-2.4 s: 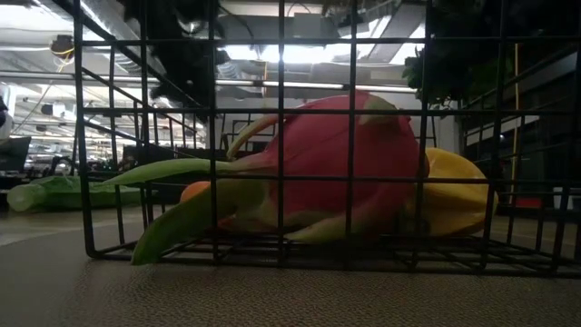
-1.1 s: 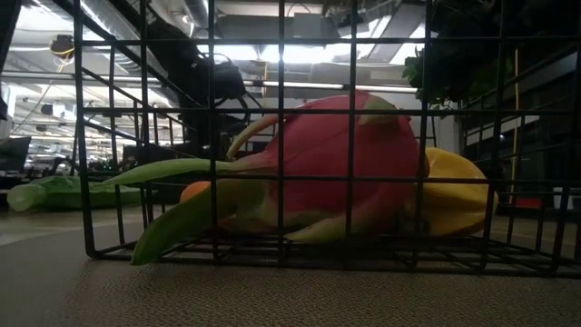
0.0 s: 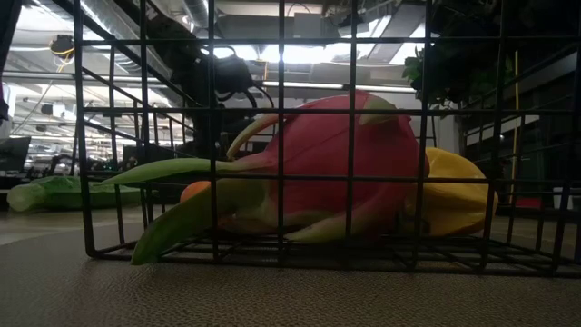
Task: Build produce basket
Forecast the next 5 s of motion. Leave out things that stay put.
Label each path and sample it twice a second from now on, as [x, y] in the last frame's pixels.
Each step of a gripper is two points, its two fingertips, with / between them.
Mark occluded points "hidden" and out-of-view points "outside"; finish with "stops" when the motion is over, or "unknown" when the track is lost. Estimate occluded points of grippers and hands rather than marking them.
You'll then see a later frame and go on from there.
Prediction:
cluster of oranges: hidden hidden hidden [265, 42] [256, 58] [239, 134] stops
robot's left gripper: [225, 177]/[232, 175] [233, 191]/[239, 191] [252, 126]/[252, 126] [266, 18]/[266, 18] outside [260, 43]/[264, 43] [230, 119]/[234, 119] [233, 157]/[237, 157] [243, 163]/[252, 161] [235, 184]/[246, 182] [227, 209]/[240, 208]
robot's right gripper: [406, 85]/[402, 96] [406, 85]/[402, 96] [406, 87]/[402, 98] [406, 87]/[402, 97] [406, 87]/[402, 97] [407, 88]/[402, 98] [407, 88]/[402, 98] [407, 88]/[402, 98] [407, 89]/[403, 99] [408, 92]/[403, 102] [407, 99]/[402, 108]

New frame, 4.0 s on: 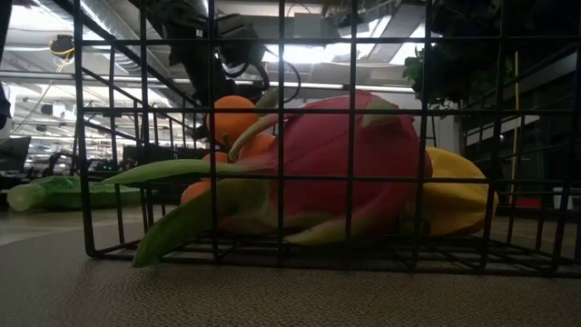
dark purple eggplant: hidden hidden hidden hidden hidden [251, 40] [192, 193] [178, 196] stops
robot's left gripper: [243, 163]/[252, 161] [235, 184]/[246, 182] [227, 209]/[240, 208] [235, 190]/[239, 189] [285, 76]/[287, 71] outside outside [263, 42]/[269, 31] [240, 46]/[247, 44] [218, 60]/[223, 60] [217, 61]/[222, 61]
robot's right gripper: [407, 89]/[403, 99] [408, 92]/[403, 102] [407, 99]/[402, 108] [406, 99]/[402, 108] [406, 99]/[402, 108] [406, 98]/[402, 108] [406, 98]/[402, 108] [374, 79]/[375, 88] [318, 106]/[324, 112] [274, 162]/[284, 165] [273, 190]/[283, 193]

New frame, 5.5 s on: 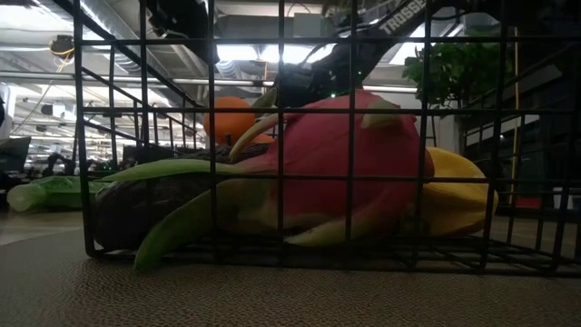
orange carrot: hidden hidden hidden hidden [356, 107] [377, 94] [398, 80] [420, 107] [428, 128] stops
robot's left gripper: [217, 61]/[222, 61] [217, 61]/[222, 61] [217, 61]/[222, 61] [216, 61]/[222, 60] [214, 64]/[220, 64] [212, 62]/[219, 63] [212, 62]/[220, 63] [212, 63]/[219, 63] [211, 62]/[219, 62] [193, 68]/[202, 70] [158, 74]/[170, 76]
robot's right gripper: [292, 205]/[301, 205] [319, 216]/[326, 213] [331, 219]/[336, 216] [351, 202]/[351, 202] [358, 112]/[358, 112] [412, 14]/[412, 14] [389, 3]/[387, 8] [388, 17]/[381, 33] [401, 43]/[394, 47] [407, 15]/[403, 20] [442, 85]/[446, 87]

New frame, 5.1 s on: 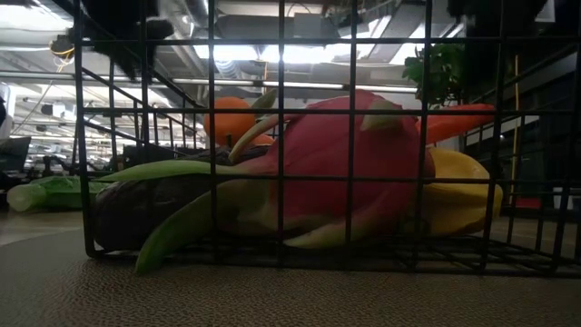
bunch of dark grapes: hidden hidden hidden hidden hidden hidden [11, 187] hidden hidden [268, 82] [271, 84]
robot's left gripper: [140, 80]/[153, 82] [126, 93]/[141, 95] [84, 93]/[94, 83] outside outside outside outside [92, 61]/[92, 61] outside outside outside
robot's right gripper: [445, 99]/[449, 100] [454, 130]/[457, 127] [451, 135]/[455, 133] [444, 132]/[448, 131] [436, 128]/[441, 128] stops

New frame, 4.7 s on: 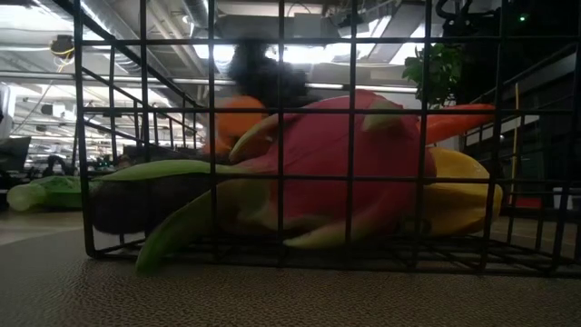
bunch of dark grapes: [268, 82] [273, 85] [278, 88] stops

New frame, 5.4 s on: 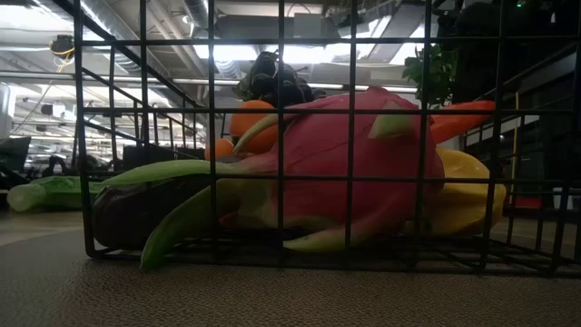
pale yellow squash: hidden hidden hidden hidden [222, 5] [212, 30] [193, 71] [186, 87] stops
robot's left gripper: outside outside outside outside outside outside [214, 3]/[214, 5] [153, 60]/[158, 62] [112, 135]/[125, 137] [67, 174]/[95, 180] [62, 195]/[89, 202]

